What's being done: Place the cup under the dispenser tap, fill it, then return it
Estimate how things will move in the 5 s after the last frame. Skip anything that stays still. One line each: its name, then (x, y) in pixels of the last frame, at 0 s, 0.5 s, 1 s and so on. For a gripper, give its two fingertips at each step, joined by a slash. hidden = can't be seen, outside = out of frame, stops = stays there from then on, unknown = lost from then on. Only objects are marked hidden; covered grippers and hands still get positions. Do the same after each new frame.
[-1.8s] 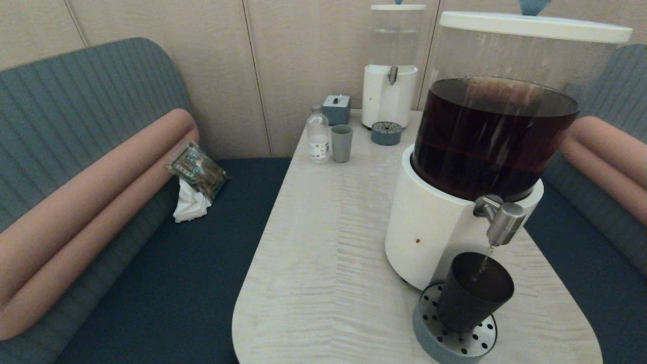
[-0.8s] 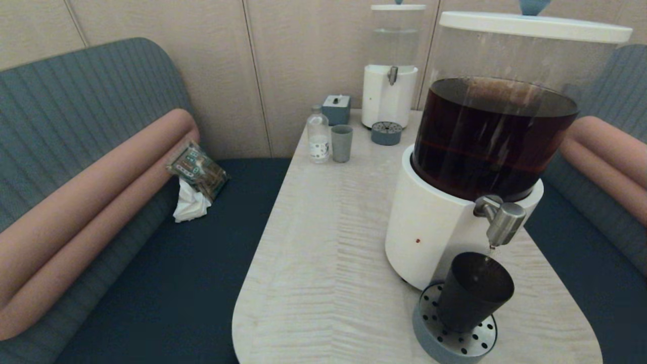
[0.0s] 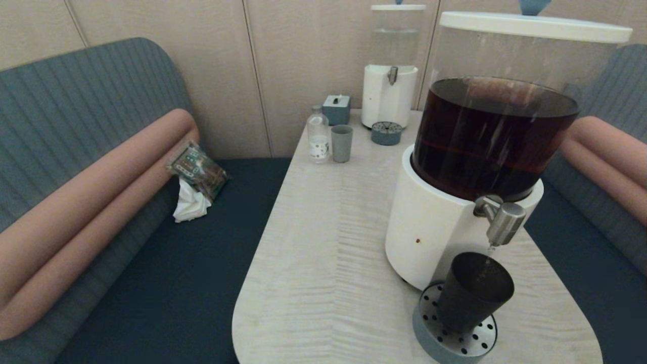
robot's left gripper: outside outside (9, 239)/(11, 240) (151, 142)/(151, 142) (270, 146)/(270, 146) (372, 183)/(372, 184) (406, 209)/(407, 209) (401, 212)/(402, 213) (411, 216)/(412, 217) (458, 221)/(458, 223) (471, 215)/(472, 216)

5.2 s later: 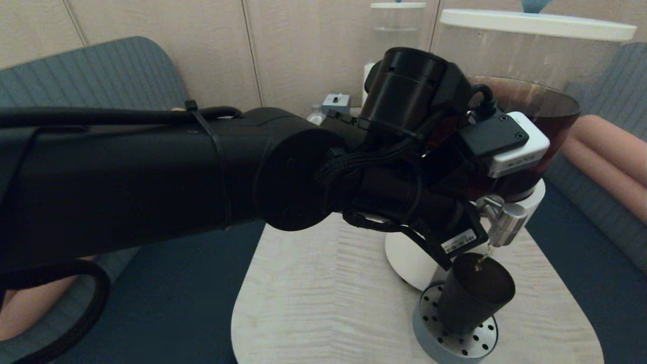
robot's left gripper: (476, 208)/(476, 209) (482, 201)/(483, 203) (488, 192)/(489, 194) (495, 188)/(496, 189) (500, 187)/(501, 188) (481, 201)/(482, 202) (436, 193)/(437, 194) (312, 138)/(314, 138) (174, 260)/(174, 262) (218, 249)/(218, 251) (264, 235)/(267, 247)

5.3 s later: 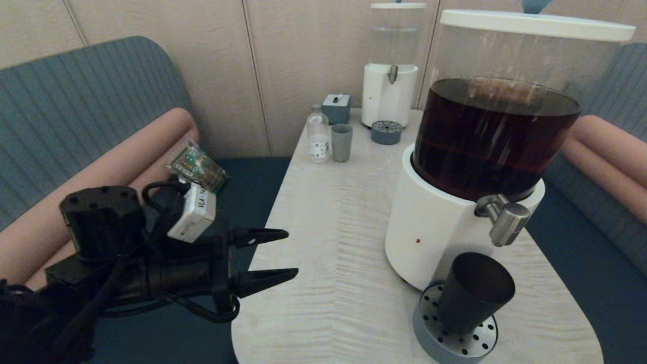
robot's left gripper: (286, 231)/(295, 266) (345, 255)/(355, 315) (392, 256)/(407, 321) (408, 266)/(424, 332) (422, 261)/(442, 324) (432, 261)/(453, 324) (440, 266)/(461, 331) (455, 270)/(480, 337) (458, 278)/(484, 346) (461, 269)/(489, 333) (461, 268)/(490, 331)

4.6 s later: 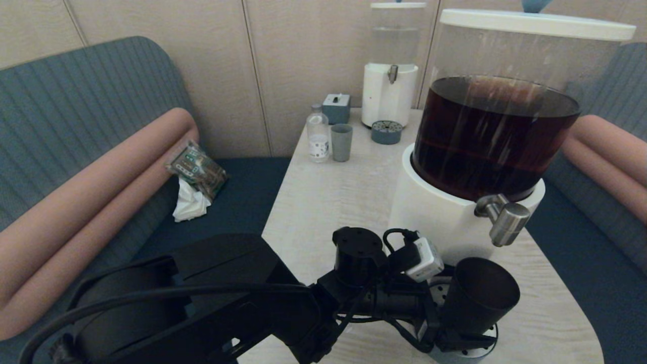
dark plastic cup: (480, 298) (480, 298) (480, 298) (480, 296) (477, 301) (463, 302) (428, 279) (373, 245) (320, 209) (292, 191) (288, 190)
robot's left gripper: (461, 268)/(490, 331) (461, 268)/(490, 330) (463, 266)/(493, 327) (470, 278)/(488, 317) (468, 282)/(486, 317) (457, 283)/(475, 319) (425, 267)/(443, 299) (368, 233)/(386, 256) (315, 199)/(332, 214) (287, 181)/(304, 192) (287, 189)/(303, 200)

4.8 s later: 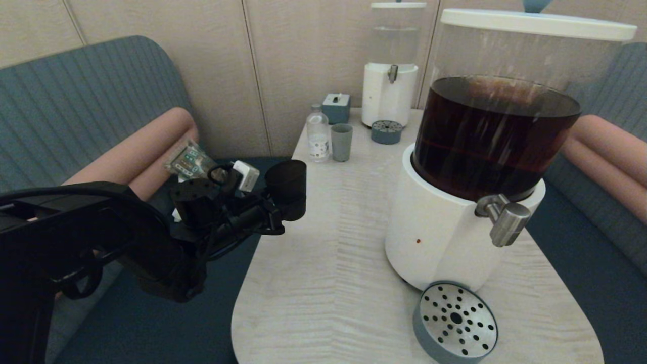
dark plastic cup: (287, 189) (290, 192) (291, 195) (291, 200) (293, 203) (294, 207) stops
robot's left gripper: (285, 183)/(302, 194) (289, 193)/(305, 204) (287, 188)/(303, 199) (289, 194)/(305, 204) (291, 196)/(307, 206) (292, 199)/(307, 209) (291, 201)/(309, 213) (288, 203)/(311, 219) (278, 210)/(306, 228) (258, 216)/(290, 239) (225, 209)/(247, 229)

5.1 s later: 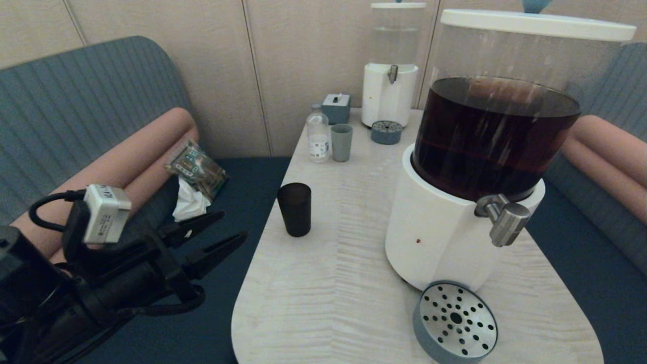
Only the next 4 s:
robot's left gripper: (221, 211)/(241, 229) (164, 214)/(165, 215) outside outside outside outside stops

